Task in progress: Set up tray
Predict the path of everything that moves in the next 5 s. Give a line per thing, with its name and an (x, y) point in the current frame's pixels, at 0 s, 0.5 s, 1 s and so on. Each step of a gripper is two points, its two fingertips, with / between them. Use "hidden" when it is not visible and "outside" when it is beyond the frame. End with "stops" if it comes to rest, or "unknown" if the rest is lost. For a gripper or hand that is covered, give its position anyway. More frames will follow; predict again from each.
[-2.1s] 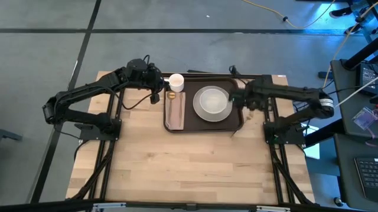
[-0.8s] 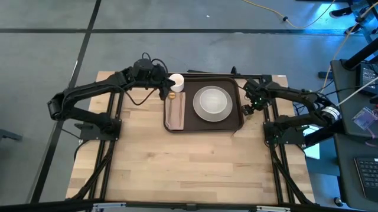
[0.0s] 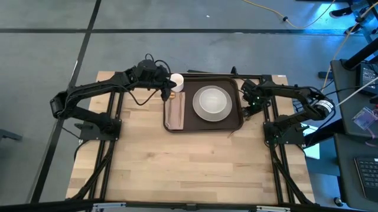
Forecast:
gold fork: (239, 125) (236, 127) (244, 132) (240, 119) (207, 100) (187, 104) (178, 104) (176, 101) (174, 99) (175, 103) (174, 108)
robot's left gripper: (176, 84)/(176, 85) (176, 84)/(176, 85) (176, 84)/(176, 85) (176, 84)/(176, 85) (184, 82)/(184, 86) (185, 81)/(186, 85) (186, 84)/(186, 88) (186, 86)/(186, 86) (181, 80)/(181, 80) (172, 84)/(172, 84) (177, 90)/(177, 90)
robot's right gripper: (249, 117)/(252, 116) (248, 118)/(250, 117) (254, 120)/(254, 120) (247, 104)/(247, 104) (218, 82)/(218, 82) (189, 86)/(189, 86) (184, 86)/(184, 86) (183, 85)/(183, 85) (195, 77)/(196, 73) (198, 76)/(199, 71) (197, 75)/(199, 71)

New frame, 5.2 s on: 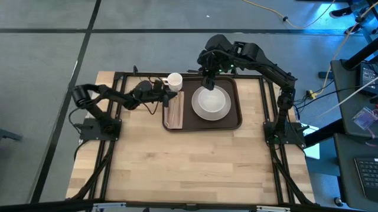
robot's left gripper: (178, 94)/(178, 94) (178, 90)/(178, 90) (179, 93)/(179, 93) (176, 92)/(177, 92) (176, 93)/(176, 93) (178, 95)/(178, 96) (177, 88)/(175, 93) (171, 71)/(175, 75) (173, 90)/(177, 92) (173, 103)/(178, 104) (172, 105)/(177, 107)
robot's right gripper: (198, 75)/(199, 71) (198, 75)/(199, 71) (198, 75)/(199, 71) (198, 75)/(199, 71) (198, 75)/(199, 71) (202, 79)/(203, 75) (205, 81)/(206, 77) (211, 84)/(212, 80) (213, 79)/(214, 75) stops

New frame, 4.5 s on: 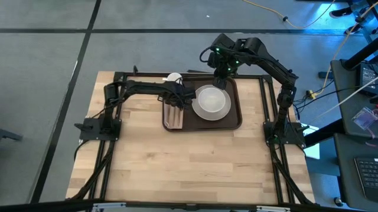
robot's left gripper: (173, 102)/(178, 104) (173, 105)/(177, 106) (173, 105)/(176, 106) (174, 106)/(175, 106) (178, 105)/(178, 105) (179, 103)/(179, 103) (181, 105)/(181, 105) (177, 104)/(179, 105) (176, 103)/(179, 103) (187, 98)/(189, 98) (186, 101)/(187, 101)

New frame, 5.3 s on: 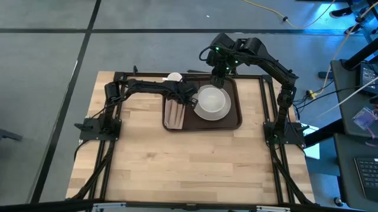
robot's left gripper: (185, 100)/(186, 101) (187, 102)/(188, 102) (185, 101)/(186, 101) (184, 101)/(185, 101) (185, 99)/(185, 99) (167, 81)/(168, 81) (154, 96)/(155, 96) (161, 106)/(162, 110) (168, 106)/(168, 111) (168, 110)/(167, 111) (167, 115)/(167, 115)
robot's right gripper: (210, 77)/(212, 73) (210, 77)/(212, 73) (210, 77)/(212, 73) (210, 77)/(212, 73) (211, 77)/(212, 73) (205, 85)/(206, 82) (206, 95)/(206, 91) (202, 97)/(203, 93) (203, 101)/(204, 98) stops

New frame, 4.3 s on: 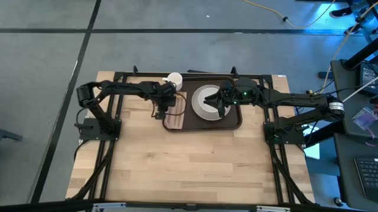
robot's left gripper: (168, 107)/(168, 109) (167, 114)/(167, 114) (169, 115)/(169, 115) (167, 99)/(167, 100) (161, 88)/(161, 89) (146, 92)/(146, 93) stops
robot's right gripper: (203, 102)/(204, 99) (204, 102)/(205, 100) (204, 103)/(205, 100) (206, 103)/(207, 99) (222, 106)/(222, 102) (233, 111)/(232, 108) (241, 112)/(240, 108) (244, 110)/(244, 106) (240, 109)/(240, 105) (239, 104)/(240, 101) (239, 104)/(240, 101)

